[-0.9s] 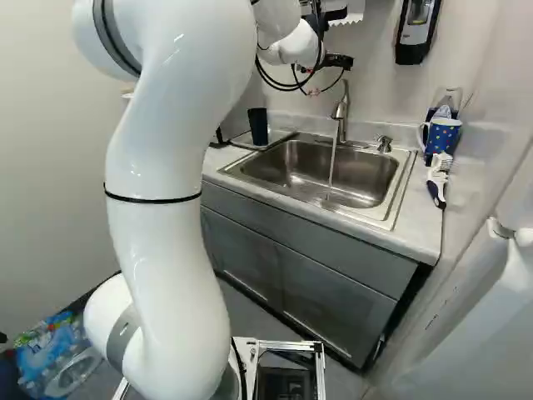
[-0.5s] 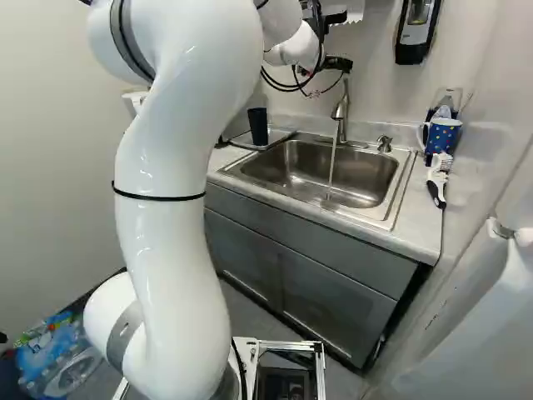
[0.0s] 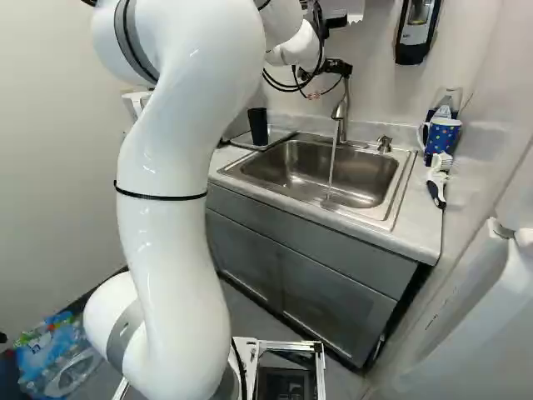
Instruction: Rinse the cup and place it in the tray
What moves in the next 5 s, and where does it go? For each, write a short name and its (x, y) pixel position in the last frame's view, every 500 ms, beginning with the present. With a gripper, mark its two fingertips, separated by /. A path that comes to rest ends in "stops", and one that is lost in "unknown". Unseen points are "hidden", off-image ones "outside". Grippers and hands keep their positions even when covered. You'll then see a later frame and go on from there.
black robot gripper: (346, 77)/(307, 78) (346, 82)/(307, 83) (345, 86)/(306, 88) (339, 84)/(299, 86) (333, 82)/(292, 84) (328, 95)/(285, 94) (324, 112)/(278, 107) (323, 125)/(277, 119) (327, 132)/(283, 128) stops

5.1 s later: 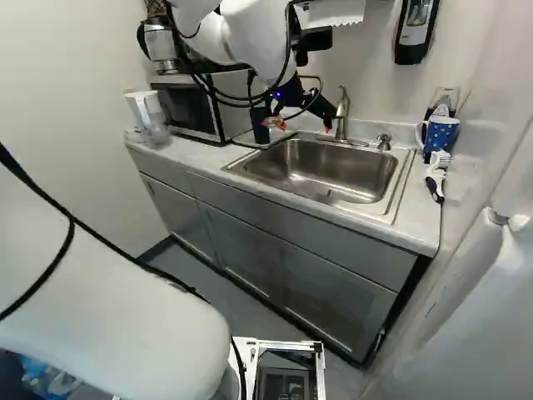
black robot gripper: (327, 132)/(283, 128) (328, 132)/(283, 129) (328, 132)/(284, 129) (328, 132)/(284, 129) (325, 134)/(281, 131) (322, 137)/(278, 132) (315, 142)/(272, 139) (301, 152)/(262, 150) (289, 166)/(250, 162) (279, 177)/(241, 174) (273, 184)/(236, 180)

